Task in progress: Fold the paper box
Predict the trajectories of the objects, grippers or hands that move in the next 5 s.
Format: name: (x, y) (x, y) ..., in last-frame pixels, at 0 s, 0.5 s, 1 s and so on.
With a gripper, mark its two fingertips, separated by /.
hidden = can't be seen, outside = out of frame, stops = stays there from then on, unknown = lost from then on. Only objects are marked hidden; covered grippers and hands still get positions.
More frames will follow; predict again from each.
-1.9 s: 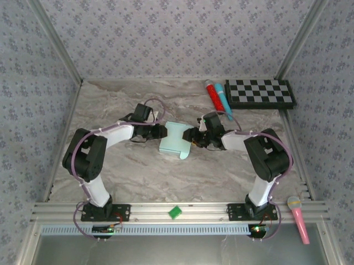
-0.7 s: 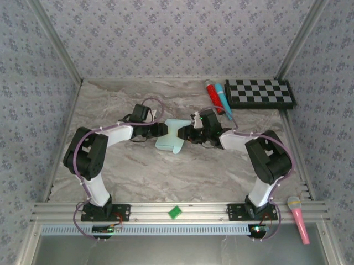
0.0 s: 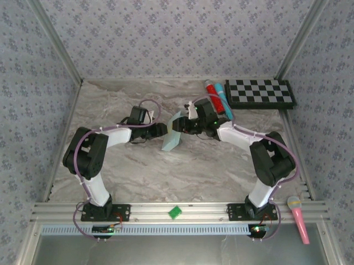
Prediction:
robot's left gripper: (160, 133)/(167, 131) (156, 133)/(163, 131) (152, 132)/(160, 129) (150, 130)/(158, 128) (154, 129)/(162, 127) (156, 131)/(163, 129) (153, 131)/(161, 128) (145, 118)/(158, 116) (155, 114)/(172, 115) (161, 123)/(176, 128) (162, 123)/(171, 128)
robot's right gripper: (172, 127)/(178, 128) (166, 123)/(172, 124) (167, 115)/(174, 115) (173, 122)/(180, 124) (169, 126)/(176, 129) (169, 128)/(176, 130) (168, 127)/(175, 129) (170, 121)/(177, 124) (190, 124)/(198, 127) (205, 129)/(213, 133) (206, 130)/(213, 134)

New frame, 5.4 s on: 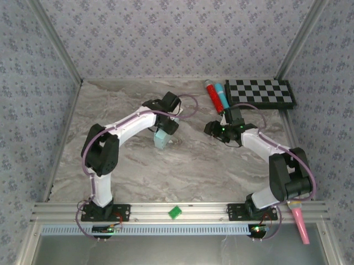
robot's left gripper: (163, 123)/(171, 129) (169, 123)/(173, 131) (174, 126)/(176, 133) (176, 125)/(176, 135) (176, 122)/(177, 133) (173, 110)/(175, 123) (144, 100)/(155, 108) (137, 117)/(150, 118) (147, 124)/(157, 123) (150, 126)/(159, 125) (152, 126)/(158, 125)
robot's right gripper: (206, 130)/(214, 134) (209, 132)/(216, 136) (210, 133)/(217, 138) (210, 134)/(218, 139) (211, 134)/(219, 138) (210, 130)/(218, 133) (206, 119)/(214, 120) (192, 118)/(201, 118) (189, 122)/(196, 122) (189, 124)/(196, 123) (190, 125)/(195, 125)

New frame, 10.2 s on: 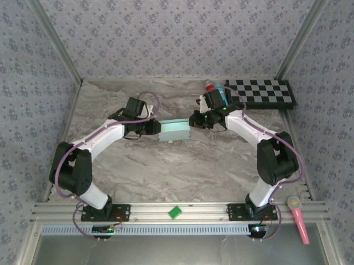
robot's left gripper: (156, 130)/(160, 129) (156, 130)/(159, 130) (155, 131)/(159, 131) (153, 130)/(160, 130) (151, 125)/(157, 125) (150, 119)/(157, 118) (152, 121)/(159, 120) (154, 122)/(158, 121) (155, 125)/(155, 125) (153, 130)/(154, 130) (152, 130)/(153, 129)

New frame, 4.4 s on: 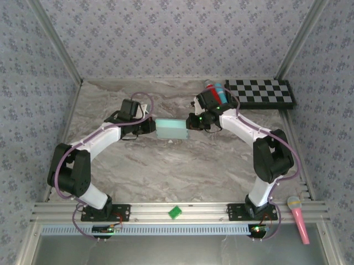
robot's left gripper: (154, 127)/(155, 127) (152, 131)/(153, 131) (148, 119)/(155, 119) (152, 120)/(160, 118) (153, 121)/(160, 120) (153, 124)/(160, 123) (153, 126)/(160, 125) (153, 128)/(160, 127) (153, 128)/(160, 127) (153, 128)/(160, 127) (152, 125)/(160, 123)
robot's right gripper: (188, 126)/(189, 127) (188, 122)/(191, 123) (186, 119)/(193, 121) (185, 121)/(192, 122) (185, 123)/(191, 124) (184, 124)/(190, 125) (184, 126)/(191, 127) (184, 128)/(191, 129) (186, 126)/(192, 127) stops

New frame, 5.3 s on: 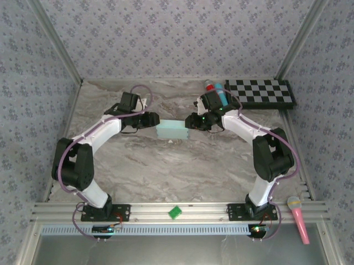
robot's left gripper: (151, 123)/(158, 121) (151, 126)/(158, 124) (152, 127)/(158, 126) (151, 128)/(158, 126) (149, 122)/(160, 119) (150, 111)/(166, 118) (166, 114)/(172, 129) (171, 119)/(174, 132) (171, 122)/(172, 130) (168, 119)/(169, 127) (164, 116)/(166, 123)
robot's right gripper: (187, 126)/(192, 127) (187, 127)/(192, 128) (187, 127)/(192, 128) (186, 125)/(191, 126) (187, 124)/(194, 124) (199, 122)/(209, 122) (213, 132)/(223, 133) (214, 132)/(224, 133) stops

